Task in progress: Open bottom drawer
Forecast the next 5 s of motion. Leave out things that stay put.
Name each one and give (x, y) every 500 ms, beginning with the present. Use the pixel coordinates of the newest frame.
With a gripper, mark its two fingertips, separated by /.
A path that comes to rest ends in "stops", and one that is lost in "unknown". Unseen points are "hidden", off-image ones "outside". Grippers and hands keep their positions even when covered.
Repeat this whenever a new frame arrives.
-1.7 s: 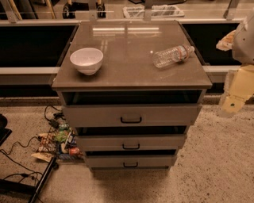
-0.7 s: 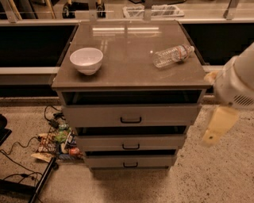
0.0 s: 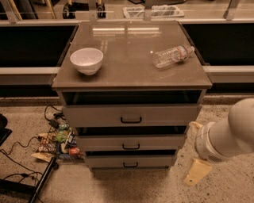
robot gripper with yellow fingers: (191, 124)/(188, 184) (187, 127)/(183, 185) (186, 128)/(181, 186) (169, 145)/(167, 199) (156, 158)/(158, 201) (148, 166)/(152, 201) (147, 165)/(151, 201) (145, 161)/(148, 200) (147, 155)/(148, 193) (150, 151)/(150, 187) (153, 148)/(153, 182)

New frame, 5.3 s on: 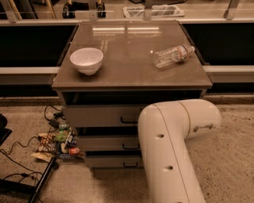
gray drawer with black handle: (131, 160) (131, 160) (131, 160) (131, 161) (131, 162) (131, 162) (131, 162) (131, 164) stops
robot gripper with yellow fingers: (153, 148)/(153, 182) (150, 150)/(149, 181) (147, 153)/(145, 181) (147, 155)/(146, 183) (148, 157)/(146, 185) (148, 158)/(147, 187) (148, 158)/(147, 187) (150, 163)/(148, 190) (150, 165)/(148, 192) stops

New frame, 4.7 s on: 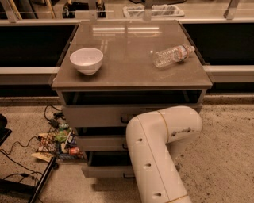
robot gripper with yellow fingers: (150, 165)/(148, 192) (151, 166)/(149, 193) (152, 166)/(150, 193) (153, 168)/(151, 195) (154, 172)/(152, 199) (155, 170)/(154, 198) (157, 168)/(155, 197) (157, 166)/(156, 196) (155, 165)/(154, 195) (152, 165)/(151, 194) (151, 168)/(150, 196)

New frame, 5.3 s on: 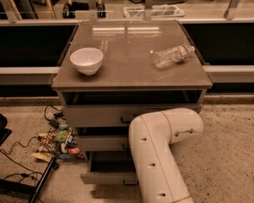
gray drawer with black handle: (131, 169) (131, 171) (131, 174) (131, 177) (131, 176) (131, 176) (131, 176) (131, 176) (130, 177) (130, 180) (131, 184)
robot gripper with yellow fingers: (152, 170)/(150, 199) (155, 177)/(154, 201) (157, 184)/(156, 201) (157, 188)/(156, 201) (157, 187)/(156, 201) (157, 186)/(156, 201) (157, 186)/(156, 201) (158, 185)/(156, 201) (158, 190)/(156, 201) (156, 197)/(155, 201) outside

